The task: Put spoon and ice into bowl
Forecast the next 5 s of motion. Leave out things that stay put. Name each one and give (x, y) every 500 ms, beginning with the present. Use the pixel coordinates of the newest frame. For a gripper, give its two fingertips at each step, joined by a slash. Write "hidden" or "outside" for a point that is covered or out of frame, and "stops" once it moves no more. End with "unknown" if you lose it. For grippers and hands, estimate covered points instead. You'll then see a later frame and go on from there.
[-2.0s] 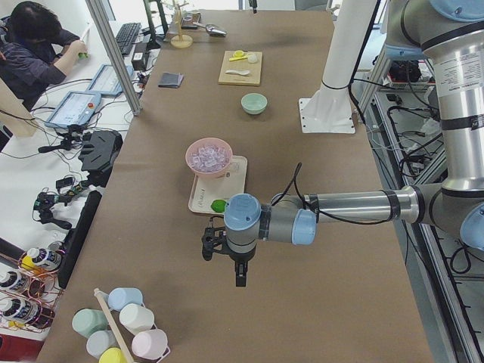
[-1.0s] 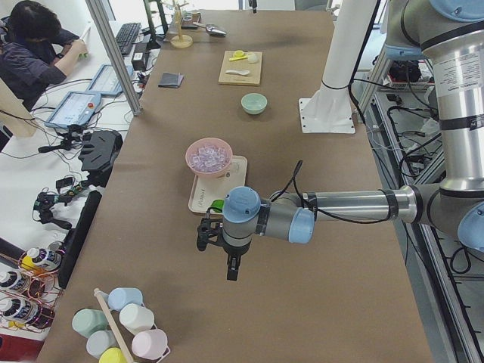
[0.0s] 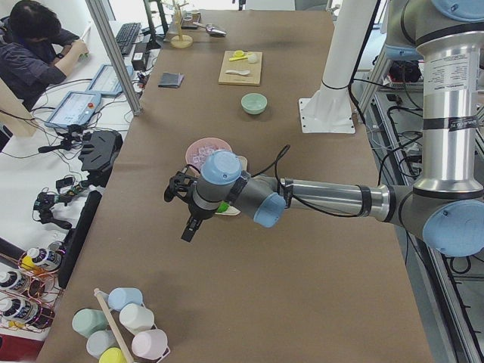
clear ice cube: (206, 153) hidden hidden hidden (206, 153) (206, 153) (206, 153) (206, 153) (206, 153) (218, 138) (230, 122)
left gripper: (185, 241)/(187, 238) (189, 207)/(190, 204) (192, 174)/(194, 171) (195, 161)/(197, 158) (198, 158)/(200, 155) (200, 156)/(203, 154) (202, 155)/(205, 153) (204, 154)/(207, 153) (205, 154)/(208, 152) (216, 138)/(219, 137) (228, 122)/(231, 122)
right gripper: (240, 10)/(241, 9) (235, 24)/(237, 23) (231, 37)/(233, 36) (230, 42)/(232, 41) stops

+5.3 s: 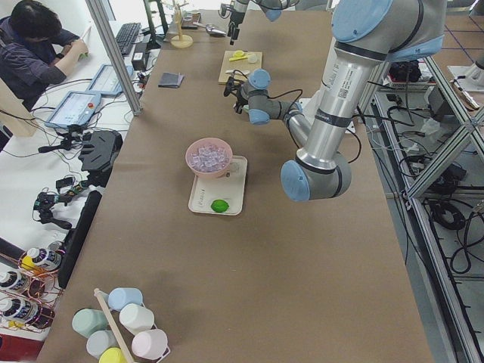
clear ice cube: (237, 112) (247, 110) (256, 109) stops
left gripper: (236, 112)/(239, 112) (245, 110)/(249, 111) (255, 109)/(259, 110) (245, 111)/(249, 111) (229, 122)/(233, 122) (197, 159)/(204, 161) (180, 200)/(188, 202) (178, 227)/(187, 229) (180, 230)/(189, 231) stops
right gripper: (231, 45)/(232, 43) (231, 47)/(233, 46) (231, 50)/(233, 48) (232, 52)/(233, 51) (232, 55)/(234, 54) (232, 61)/(234, 59) (232, 67)/(234, 65) (233, 71)/(234, 69) stops

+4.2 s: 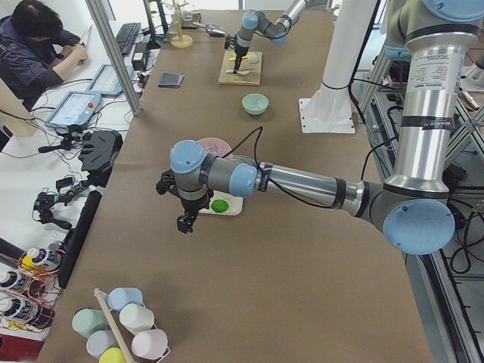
white spoon: (238, 73) (239, 72) (239, 72) (244, 78) (250, 86) (256, 93) (250, 94) (251, 98) stops
left gripper: (180, 231)/(190, 232) (180, 231)/(190, 233) (180, 231)/(190, 233) (181, 232)/(190, 234) (181, 234)/(191, 236) (182, 236)/(192, 237) (182, 236)/(192, 237) (183, 240)/(193, 241) (186, 245)/(196, 247) (197, 257)/(207, 257) (208, 269)/(218, 268)
right gripper: (234, 74)/(235, 72) (235, 74)/(236, 72) (236, 73)/(237, 71) (240, 79)/(241, 77) (246, 87)/(247, 85) (251, 95)/(251, 92) (245, 96)/(246, 94) (240, 90)/(241, 88) (236, 79)/(236, 77) (234, 50)/(235, 48) (232, 20)/(233, 19)

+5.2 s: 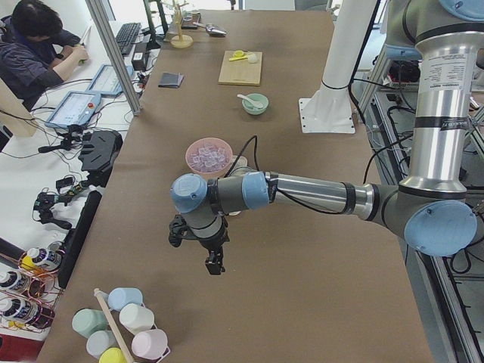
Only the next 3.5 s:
right gripper: (231, 10)/(233, 9) (240, 9)/(241, 8) (248, 9)/(249, 8) stops

